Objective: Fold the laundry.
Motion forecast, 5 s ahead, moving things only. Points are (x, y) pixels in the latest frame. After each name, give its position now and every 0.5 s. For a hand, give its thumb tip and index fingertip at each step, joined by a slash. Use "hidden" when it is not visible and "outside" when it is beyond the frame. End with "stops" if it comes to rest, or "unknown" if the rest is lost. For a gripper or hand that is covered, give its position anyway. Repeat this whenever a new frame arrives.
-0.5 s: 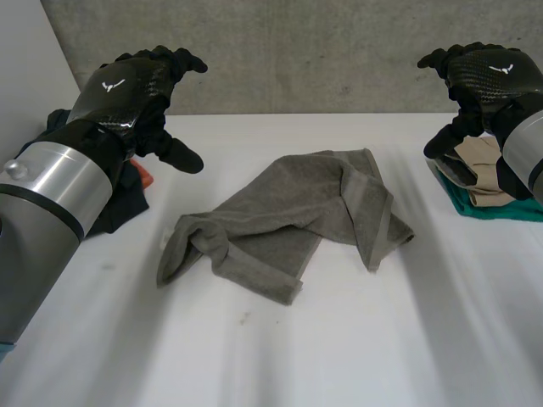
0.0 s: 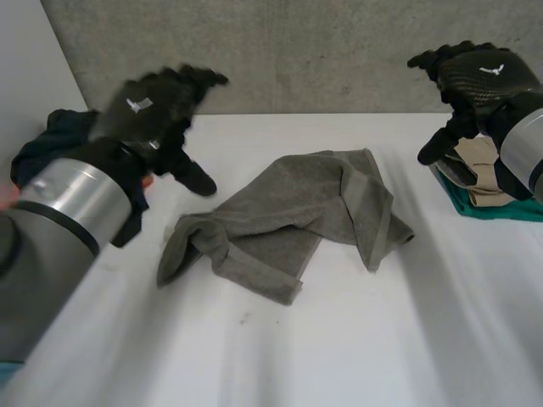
gray towel: (290, 215) (290, 215) (290, 215) (299, 200) (323, 216) (349, 239) (352, 250) (327, 185) (331, 196) (331, 171) (329, 121)
left robot hand: (210, 190)/(225, 81) (247, 245)/(269, 174) (284, 299)/(312, 268) (268, 175)/(283, 154) (183, 132)/(192, 112) (214, 194)/(231, 135) (275, 238)/(290, 195) (239, 120)/(249, 104) (227, 187)/(240, 164) outside outside
right robot hand: (422, 159)/(410, 64) (412, 219)/(392, 134) (403, 278)/(374, 203) (397, 264)/(370, 188) (412, 192)/(394, 159) (404, 189)/(387, 171) (397, 201)/(377, 179) (402, 131)/(389, 112) (389, 208)/(379, 187) outside outside

